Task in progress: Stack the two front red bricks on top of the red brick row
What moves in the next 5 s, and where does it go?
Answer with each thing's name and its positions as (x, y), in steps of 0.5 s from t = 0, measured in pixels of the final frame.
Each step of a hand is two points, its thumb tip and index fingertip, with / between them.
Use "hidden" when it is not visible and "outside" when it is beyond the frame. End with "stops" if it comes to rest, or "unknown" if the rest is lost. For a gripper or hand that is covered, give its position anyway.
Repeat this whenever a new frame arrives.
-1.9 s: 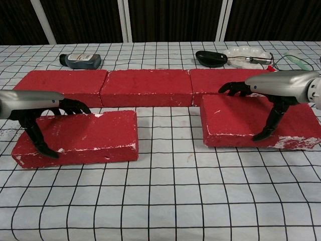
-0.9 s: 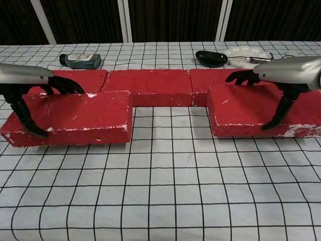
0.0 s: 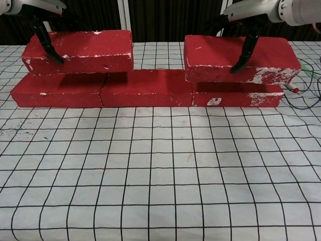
red brick: (80, 52) (92, 56) (98, 63) (102, 67) (101, 69) stops
red brick with chipped paint: (241, 60) (211, 62) (205, 64) (204, 67) (207, 69) (206, 70) (208, 71) stops
left robot hand: (64, 63)/(86, 31) (77, 66)/(96, 37) (83, 73)/(104, 44) (86, 76)/(111, 48) (85, 78)/(111, 50) stops
right robot hand: (231, 71)/(205, 29) (201, 72)/(180, 36) (195, 74)/(174, 40) (195, 77)/(172, 44) (197, 79)/(174, 47) (196, 80)/(173, 47) (199, 82)/(175, 48) (200, 82)/(175, 49) stops

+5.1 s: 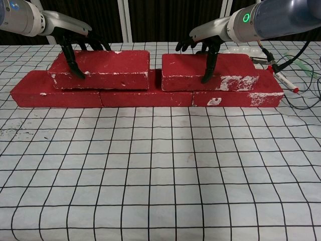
red brick: (100, 70) (101, 71) (103, 72) (106, 73) (108, 73) (110, 74) stops
left robot hand: (85, 78)/(111, 51) (86, 79)/(112, 52) (88, 80)/(114, 53) (92, 81)/(117, 54) (94, 82)/(119, 55) (96, 82)/(120, 55) (94, 82)/(120, 54) (92, 80)/(119, 53) (86, 79)/(114, 51) (81, 77)/(110, 49) (69, 67)/(97, 37)
right robot hand: (202, 82)/(176, 51) (203, 78)/(176, 46) (205, 76)/(178, 39) (207, 73)/(181, 36) (209, 72)/(184, 34) (211, 71)/(186, 33) (212, 72)/(187, 34) (213, 72)/(188, 34) (214, 72)/(189, 35) (215, 72)/(191, 34) (215, 70)/(192, 31)

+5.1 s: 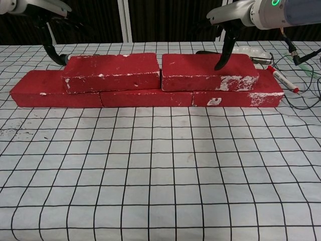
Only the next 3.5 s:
left robot hand: (66, 65)/(94, 34) (10, 81)/(49, 54) (29, 94)/(62, 68) (41, 92)/(71, 66) (46, 91)/(75, 62) (46, 89)/(75, 59) (41, 85)/(72, 57) outside
right robot hand: (215, 69)/(193, 30) (219, 67)/(199, 28) (229, 66)/(210, 26) (231, 67)/(213, 28) (233, 66)/(215, 28) (235, 65)/(218, 28) (236, 64)/(219, 28) outside

